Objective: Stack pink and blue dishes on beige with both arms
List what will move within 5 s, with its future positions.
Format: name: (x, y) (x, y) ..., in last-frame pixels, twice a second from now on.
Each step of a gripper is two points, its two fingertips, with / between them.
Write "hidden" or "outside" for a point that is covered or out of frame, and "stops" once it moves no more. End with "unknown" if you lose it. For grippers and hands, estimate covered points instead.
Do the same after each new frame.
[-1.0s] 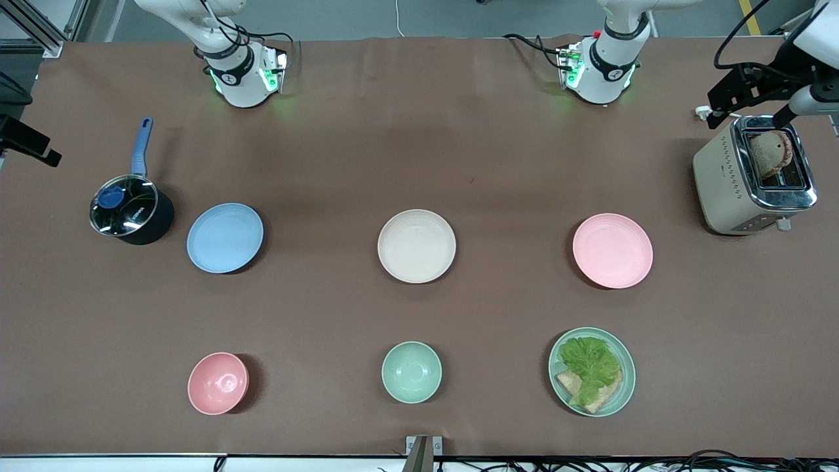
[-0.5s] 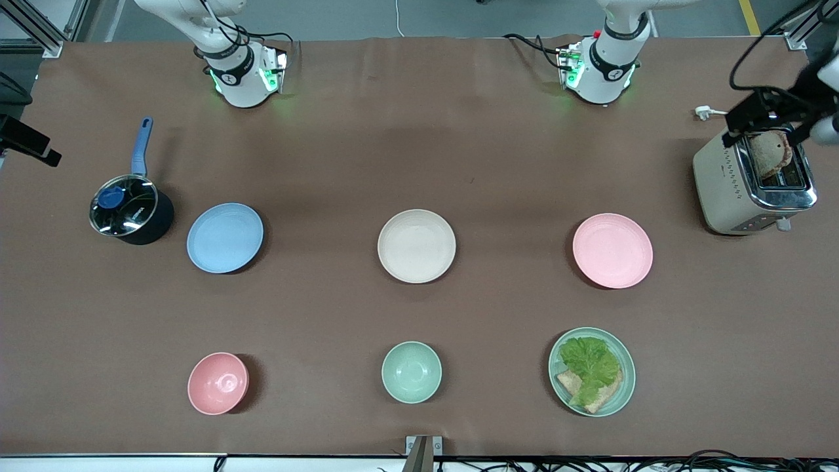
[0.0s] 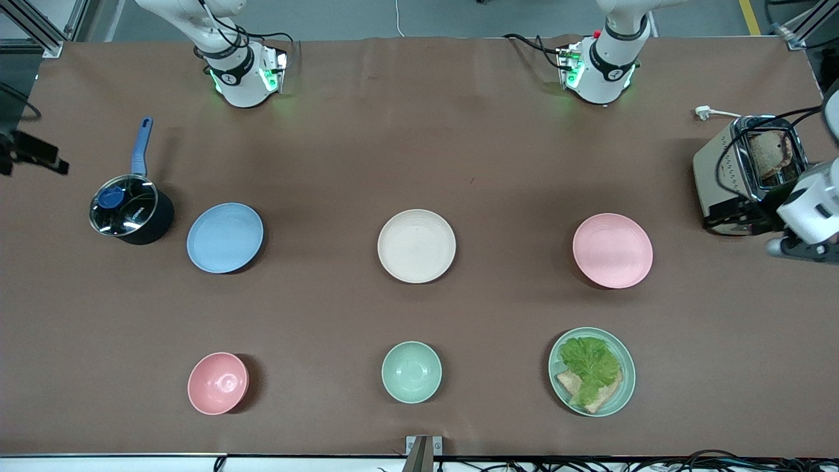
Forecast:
pink plate: (612, 250) (612, 250) (609, 251) (606, 252) (603, 253) (560, 250) (512, 246) (463, 242) (443, 242) (433, 241) (422, 240)
blue plate: (225, 237) (225, 237) (225, 237) (225, 237) (225, 237) (224, 238) (222, 240) (221, 241) (263, 248) (296, 254) (330, 259)
robot's left gripper: (708, 223)/(752, 229) (673, 249)/(700, 260) (651, 257)/(668, 266) (646, 260)/(650, 262) (638, 265)/(639, 265) (585, 253)/(587, 253) (520, 240)/(521, 240) (491, 235)/(493, 234) (479, 237)/(480, 237) (472, 240)/(473, 240) (458, 237)/(459, 237)
robot's right gripper: (14, 172)/(66, 171) (98, 237)/(138, 232) (149, 250)/(183, 242) (172, 251)/(200, 243) (183, 249)/(198, 245) (191, 248)/(192, 247) (141, 240)/(142, 240) (160, 239)/(162, 239) (235, 248)/(237, 248) (284, 253)/(286, 253) (290, 251)/(292, 251)

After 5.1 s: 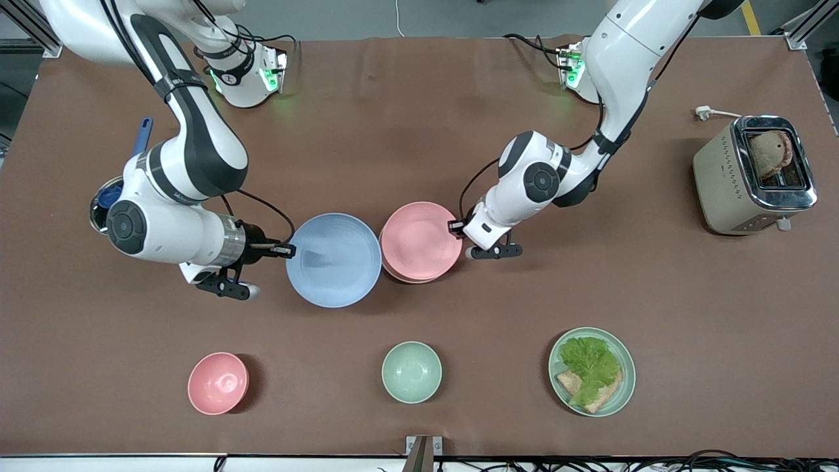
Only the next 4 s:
blue plate: (333, 260) (358, 252) (384, 244) (405, 238) (415, 237) stops
robot's left gripper: (456, 236)/(457, 236) (449, 240)/(457, 240) (531, 255)/(570, 253) (656, 210)/(713, 207) (713, 150)/(777, 151) (708, 144)/(769, 144) (703, 146)/(764, 148) (698, 149)/(759, 151) (696, 150)/(756, 152)
robot's right gripper: (291, 251)/(293, 251) (301, 245)/(302, 245) (334, 237)/(336, 238) (373, 228)/(375, 228) (375, 227)/(377, 228) (378, 227)/(381, 227) (363, 230)/(384, 233) (224, 199)/(268, 207) (37, 175)/(87, 188)

